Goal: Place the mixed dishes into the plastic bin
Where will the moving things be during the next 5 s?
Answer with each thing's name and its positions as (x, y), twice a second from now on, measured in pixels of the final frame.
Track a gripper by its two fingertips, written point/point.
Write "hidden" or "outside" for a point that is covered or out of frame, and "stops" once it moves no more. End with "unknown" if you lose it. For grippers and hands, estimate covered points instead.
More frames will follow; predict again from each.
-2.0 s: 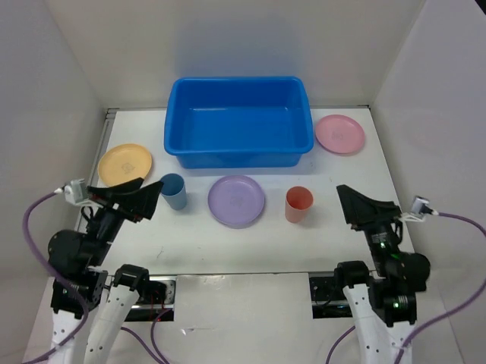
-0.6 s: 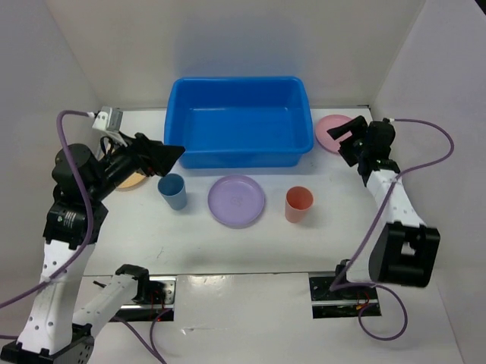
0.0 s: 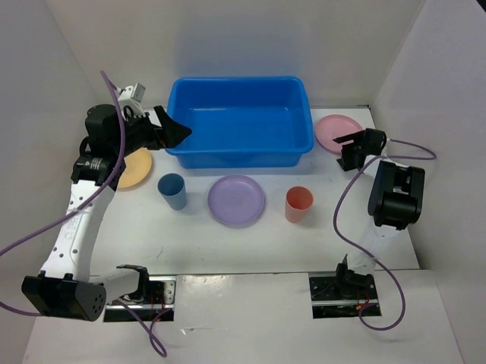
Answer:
pink plate: (339, 134) (339, 134) (342, 132) (348, 123) (336, 103) (258, 71) (238, 94) (230, 104) (232, 121) stops
robot's left gripper: (170, 130)/(190, 129) (160, 128)/(180, 125) (157, 126)/(176, 122) (152, 125)/(171, 121) (153, 125)/(171, 122) (149, 126)/(168, 124) (149, 127)/(168, 125) (148, 129)/(167, 127) (146, 131)/(166, 129) (131, 132)/(155, 127) (138, 175)/(139, 172)
robot's right gripper: (335, 140)/(339, 158) (338, 143)/(338, 158) (342, 145)/(340, 153) (342, 152)/(342, 152) (349, 115)/(349, 115) (268, 86)/(269, 86) (251, 118)/(251, 118) (248, 122)/(248, 122) (244, 124)/(255, 133) (242, 77)/(260, 89) (291, 78)/(317, 90)

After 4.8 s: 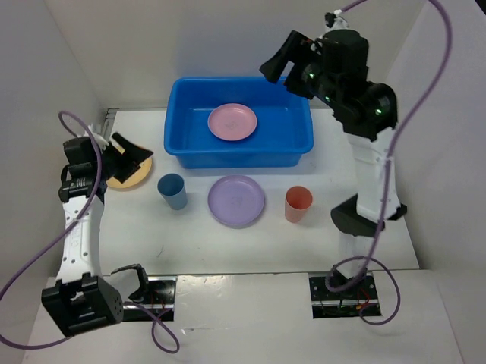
yellow plate: (125, 165) (125, 165) (125, 165) (125, 165) (122, 162) (121, 87) (187, 80) (225, 97) (231, 109) (233, 120) (233, 120)
robot's left gripper: (139, 165)/(151, 151) (116, 183)/(120, 165) (117, 199)/(116, 176) (119, 196)/(118, 180) (117, 183)/(117, 183) (92, 133)/(92, 133) (180, 94)/(180, 94) (208, 108)/(208, 108) (213, 118)/(213, 118) (208, 126)/(219, 118) (191, 65)/(205, 53)
robot's right gripper: (263, 65)/(287, 76) (326, 120)/(348, 128) (317, 104)/(339, 108) (310, 99)/(332, 103) (311, 97)/(333, 101) (321, 98)/(342, 103) (320, 105)/(340, 112) (329, 109)/(348, 115) (330, 108)/(350, 116) (321, 119)/(343, 126) (266, 189)/(281, 197)

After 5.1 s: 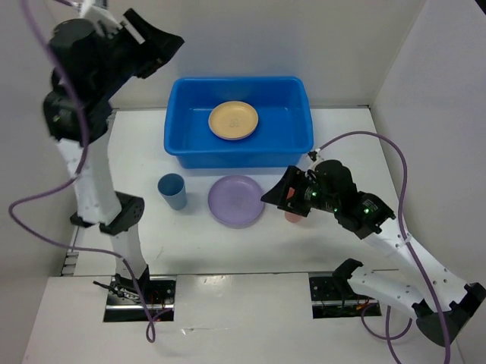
salmon red cup: (298, 204) (298, 204) (298, 204) (298, 202) (298, 188) (292, 130) (270, 122) (269, 127) (272, 133) stops
robot's left gripper: (166, 50)/(183, 38) (144, 123)/(165, 115) (142, 134)/(165, 128) (144, 134)/(167, 128) (144, 134)/(168, 127) (143, 111)/(169, 104) (132, 112)/(160, 105) (130, 114)/(158, 106) (127, 117)/(158, 110) (133, 147)/(163, 140) (146, 184)/(164, 178)
robot's right gripper: (261, 197)/(277, 204) (287, 182)/(306, 193) (313, 186)/(332, 198) (306, 196)/(323, 205) (310, 202)/(311, 203) (305, 125)/(306, 125) (281, 124)/(282, 124) (280, 129)/(281, 129) (281, 132)/(287, 133) (273, 117)/(294, 123) (299, 119)/(326, 126)

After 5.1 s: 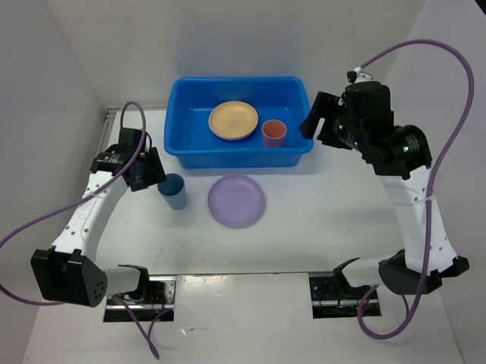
blue cup: (172, 191) (172, 191) (173, 167) (181, 117) (195, 132) (196, 136) stops
purple plate: (236, 200) (236, 200) (236, 200) (236, 200) (236, 200) (236, 200) (236, 200) (236, 201) (231, 180) (221, 92) (230, 105)
robot's left gripper: (147, 185)/(165, 179) (156, 190)/(163, 188) (161, 166)/(161, 166) (171, 123)/(171, 123) (185, 132)/(185, 132) (180, 141)/(193, 139) (174, 131)/(194, 128) (156, 91)/(180, 85) (144, 86)/(168, 79) (122, 79)/(149, 71) (113, 95)/(140, 86)
robot's right gripper: (301, 125)/(326, 132) (291, 134)/(313, 140) (289, 136)/(311, 142) (287, 142)/(308, 148) (274, 174)/(292, 181) (260, 184)/(277, 191) (256, 198)/(273, 205) (258, 205)/(262, 206) (258, 201)/(258, 201) (249, 84)/(249, 84) (256, 114)/(256, 114)

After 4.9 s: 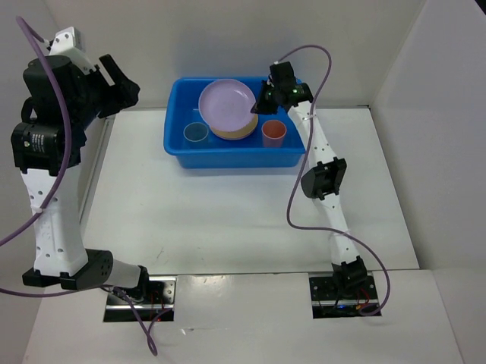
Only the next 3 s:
purple plate: (227, 105) (238, 107) (237, 115) (232, 118) stops
robot's left gripper: (111, 94)/(138, 85) (114, 95)/(141, 87) (116, 97)/(142, 89) (116, 97)/(143, 89) (126, 112)/(151, 105) (147, 165)/(167, 161) (151, 169)/(170, 165)
robot's right gripper: (252, 110)/(252, 110) (261, 112)/(261, 112) (258, 119)/(260, 120) (249, 110)/(265, 118) (256, 65)/(281, 73) (254, 144)/(286, 146) (292, 176)/(309, 175)

